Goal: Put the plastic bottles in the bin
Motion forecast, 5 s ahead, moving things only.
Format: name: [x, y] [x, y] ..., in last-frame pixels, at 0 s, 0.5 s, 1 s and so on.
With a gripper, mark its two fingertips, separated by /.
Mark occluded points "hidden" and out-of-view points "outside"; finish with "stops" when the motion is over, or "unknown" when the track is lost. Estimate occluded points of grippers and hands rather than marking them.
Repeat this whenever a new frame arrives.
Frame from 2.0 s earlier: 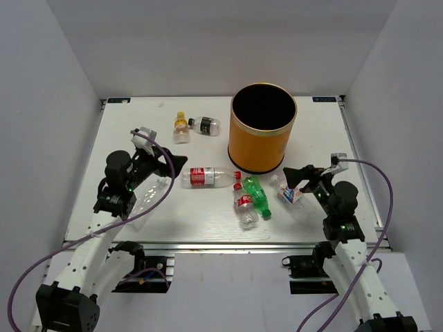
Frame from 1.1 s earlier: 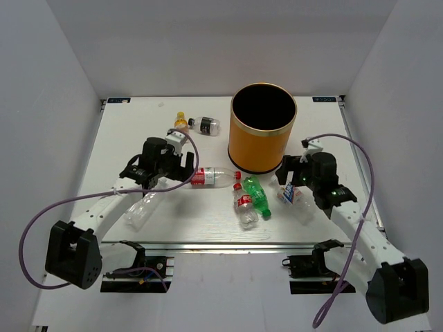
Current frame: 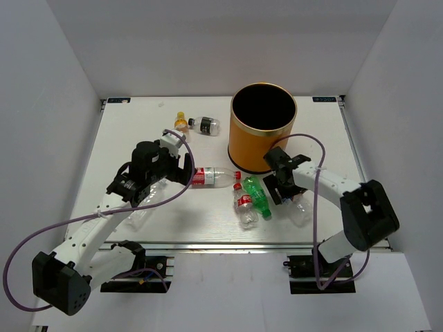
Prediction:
clear bottle with blue-orange label: [293, 202] [291, 205] [282, 172] [272, 90] [267, 86] hidden hidden hidden hidden hidden hidden
large red-capped bottle: [210, 178] [210, 178] [210, 178] [210, 178] [210, 178] [210, 178] [211, 169] [225, 112] [254, 90] [267, 96] [258, 125]
robot's left gripper: [177, 160]/[197, 170] [179, 162]/[198, 171] [183, 166]/[200, 177] [200, 147]/[212, 166] [201, 158]/[207, 179] [203, 167]/[208, 186] [203, 171]/[206, 180] [214, 111]/[223, 121] [249, 95]/[257, 102] [251, 90]/[271, 102] [164, 139]/[190, 141]
robot's right gripper: [282, 202]/[301, 192] [281, 206]/[297, 197] [267, 184]/[284, 174] [262, 83]/[286, 73] [254, 88]/[273, 82] [263, 94]/[286, 87] [280, 133]/[285, 131] [271, 177]/[287, 171] [264, 185]/[281, 178] [260, 190]/[280, 182] [256, 200]/[274, 192]

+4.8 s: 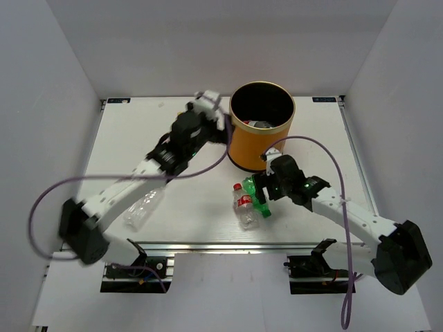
green bottle: [257, 196] [254, 192] [251, 189] [257, 168] [259, 109] [256, 76] [256, 116] [258, 120] [258, 120] [258, 120] hidden
small red-capped cola bottle: [244, 206] [241, 207] [239, 208] [242, 207] [241, 204] [241, 203] [241, 203] hidden [262, 161] [268, 119] hidden
robot's left gripper: [212, 116]/[235, 124] [151, 164]/[177, 162] [141, 179]/[165, 180] [170, 178]/[192, 186] [215, 186]/[236, 192] [218, 198]/[241, 201] [223, 200]/[246, 202] [234, 205]/[246, 206] [253, 187]/[267, 193] [258, 110]/[277, 112] [259, 79]/[277, 78]
robot's right gripper: [256, 195]/[275, 187] [253, 202]/[270, 193] [249, 202]/[261, 194] [249, 190]/[261, 179] [253, 128]/[272, 119] [248, 82]/[266, 76] [250, 106]/[273, 97] [274, 119]/[300, 112] [301, 151]/[301, 151] [293, 174]/[293, 174] [280, 185]/[283, 183]

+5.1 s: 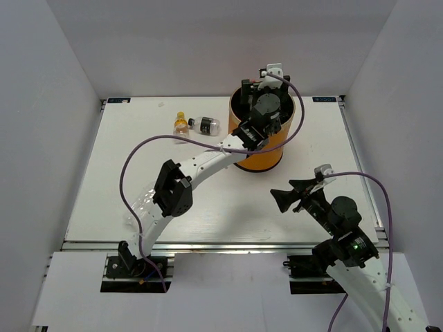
clear unlabelled bottle: [146, 204] [146, 204] [146, 204] [146, 204] [146, 204] [154, 197] [198, 124] [241, 80] [260, 98] [264, 110] [264, 111]
robot's left gripper: [248, 82]/[274, 80] [212, 104]/[240, 106] [150, 153]/[174, 152] [139, 189]/[162, 192] [139, 193]/[161, 196] [154, 190]/[161, 191] [192, 106]/[199, 109] [241, 68]/[246, 71] [251, 76]/[268, 80] [193, 71]/[217, 74] [169, 121]/[189, 122]
robot's right gripper: [272, 189]/[289, 180] [264, 194]/[280, 184] [263, 196]/[272, 189] [263, 196]/[275, 187] [263, 196]/[274, 187] [264, 195]/[272, 188] [266, 192]/[267, 192] [266, 192]/[267, 191] [260, 196]/[275, 185] stops

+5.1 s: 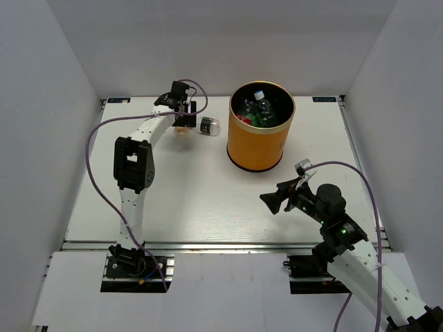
yellow-capped bottle: [181, 129] [181, 129] [181, 129] [181, 129] hidden [214, 81] [257, 82] [266, 107] [262, 118] [256, 120] [256, 120]
robot's left gripper: [169, 125]/[189, 126] [170, 123]/[190, 123] [171, 133]/[190, 134] [174, 136]/[189, 137] [165, 127]/[182, 127] [212, 95]/[225, 104] [255, 89]/[265, 98] [252, 94]/[269, 103] [202, 87]/[226, 95] [183, 126]/[204, 124] [199, 112]/[215, 100]
robot's right gripper: [260, 195]/[276, 185] [260, 194]/[277, 185] [261, 194]/[277, 185] [261, 194]/[277, 185] [265, 193]/[265, 193] [278, 169]/[281, 167] [277, 177]/[283, 175] [270, 181]/[289, 173] [260, 169]/[268, 162] [257, 160]/[276, 145] [262, 187]/[279, 175]

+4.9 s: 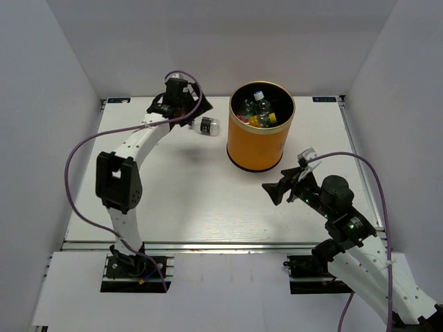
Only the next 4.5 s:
black-capped bottle: [205, 126] [205, 126] [205, 126] [203, 127] [202, 128] [202, 128] [196, 126] [212, 82] [255, 92] [279, 105]
robot's left gripper: [194, 118]/[211, 107] [199, 124]/[213, 110] [200, 128]/[214, 114] [201, 136]/[214, 122] [201, 138]/[213, 124] [202, 136]/[212, 127] [185, 142]/[198, 137] [202, 83]/[216, 86] [253, 100]/[262, 107] [242, 92]/[261, 101]
robot's right gripper: [263, 184]/[281, 171] [263, 187]/[280, 174] [263, 188]/[280, 175] [264, 188]/[281, 175] [265, 188]/[281, 175] [265, 188]/[282, 175] [270, 185]/[278, 178] [273, 181]/[273, 181] [274, 181]/[274, 181] [266, 186]/[284, 174]

